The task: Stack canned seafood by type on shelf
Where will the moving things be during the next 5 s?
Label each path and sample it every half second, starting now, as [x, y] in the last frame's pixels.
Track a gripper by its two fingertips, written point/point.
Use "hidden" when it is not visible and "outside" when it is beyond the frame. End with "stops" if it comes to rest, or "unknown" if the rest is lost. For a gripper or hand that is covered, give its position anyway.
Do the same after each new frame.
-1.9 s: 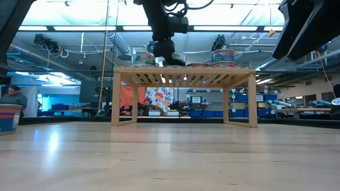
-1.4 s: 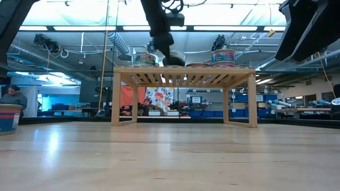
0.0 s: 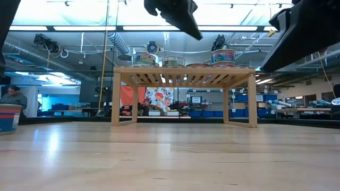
blue and pink salmon can: [1, 119] [1, 119] [1, 119] [2, 119] [5, 120] [22, 120] [80, 121] [95, 121] [153, 123] [180, 124] [179, 123]
robot's left gripper: [198, 39]/[198, 39] [182, 44]/[182, 44] [89, 59]/[88, 59] outside outside outside [84, 91]/[84, 91] [74, 108]/[74, 108] [152, 112]/[152, 112] [169, 105]/[169, 105] [173, 124]/[173, 124]
robot's right gripper: [266, 71]/[265, 71] [247, 81]/[247, 81] [238, 95]/[238, 95] [225, 100]/[225, 100] [218, 101]/[218, 101] [223, 100]/[223, 100] [224, 101]/[224, 100] [227, 102]/[227, 102] [228, 102]/[228, 102] [232, 97]/[232, 97] [219, 119]/[219, 119]

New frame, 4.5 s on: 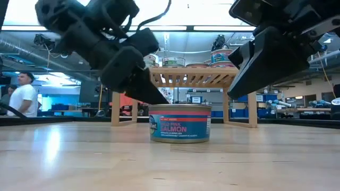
blue and pink salmon can: [180, 124] [179, 123] [174, 119] [182, 109] [184, 109] [181, 110] [181, 110] [181, 110] [183, 106] [184, 87] [185, 68]
robot's left gripper: [169, 105]/[169, 105] [173, 124]/[173, 124] [176, 131]/[176, 131] [175, 132]/[175, 132] [174, 135]/[174, 135] [155, 134]/[155, 134] [152, 132]/[152, 132] stops
robot's right gripper: [232, 97]/[232, 97] [219, 119]/[219, 119] [187, 120]/[187, 119] [184, 79]/[184, 79] [187, 82]/[187, 83] [186, 59]/[190, 64] [183, 54]/[191, 63] [184, 72]/[189, 77] [184, 91]/[188, 92] [185, 93]/[186, 94] [186, 77]/[186, 78]

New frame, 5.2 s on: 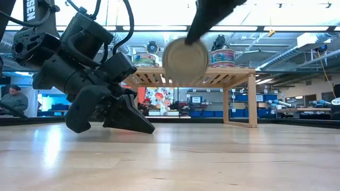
blue and pink salmon can: [185, 60] [194, 46] [200, 44] [199, 55] [197, 58] stops
robot's right gripper: [188, 48]/[188, 47] [192, 19]/[192, 8] [199, 46]/[198, 37] [197, 55]/[197, 46] [194, 59]/[194, 49] [194, 63]/[194, 53] [192, 64]/[193, 54] [189, 57]/[192, 48] [186, 48]/[190, 43] [190, 50]/[190, 50] [190, 57]/[190, 57]

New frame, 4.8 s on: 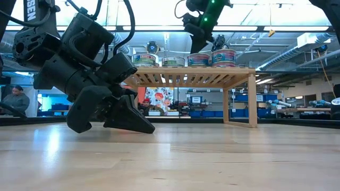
robot's left gripper: [152, 132]/[152, 132] [152, 132]/[152, 132] [152, 132]/[152, 132] [152, 131]/[152, 131] [152, 103]/[152, 103] [154, 99]/[154, 99] [154, 100]/[154, 100] [151, 82]/[151, 82] [139, 61]/[139, 61] [141, 52]/[141, 52] [145, 52]/[145, 52]
robot's right gripper: [191, 57]/[191, 57] [187, 56]/[187, 56] [189, 58]/[189, 58] [189, 47]/[189, 47] [180, 52]/[180, 52] [175, 55]/[175, 55] [172, 62]/[172, 62] [170, 49]/[171, 49] [183, 38]/[183, 38] [222, 34]/[222, 34] [253, 40]/[253, 40]

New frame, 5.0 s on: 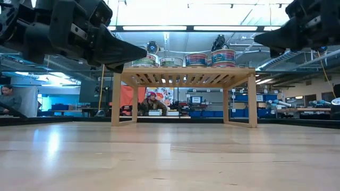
robot's left gripper: [145, 52]/[145, 52] [137, 42]/[137, 42] [116, 44]/[116, 44] [105, 52]/[105, 51] [98, 54]/[98, 54] [87, 49]/[87, 49] [90, 51]/[90, 51] [90, 51]/[90, 51] [91, 51]/[91, 51] [91, 41]/[91, 41] [91, 41]/[91, 41]
robot's right gripper: [253, 40]/[253, 40] [267, 42]/[267, 42] [270, 43]/[270, 43] [270, 46]/[270, 46] [270, 46]/[270, 46] [270, 46]/[270, 46] [264, 54]/[264, 54] [265, 43]/[265, 43] [262, 68]/[261, 69] stops

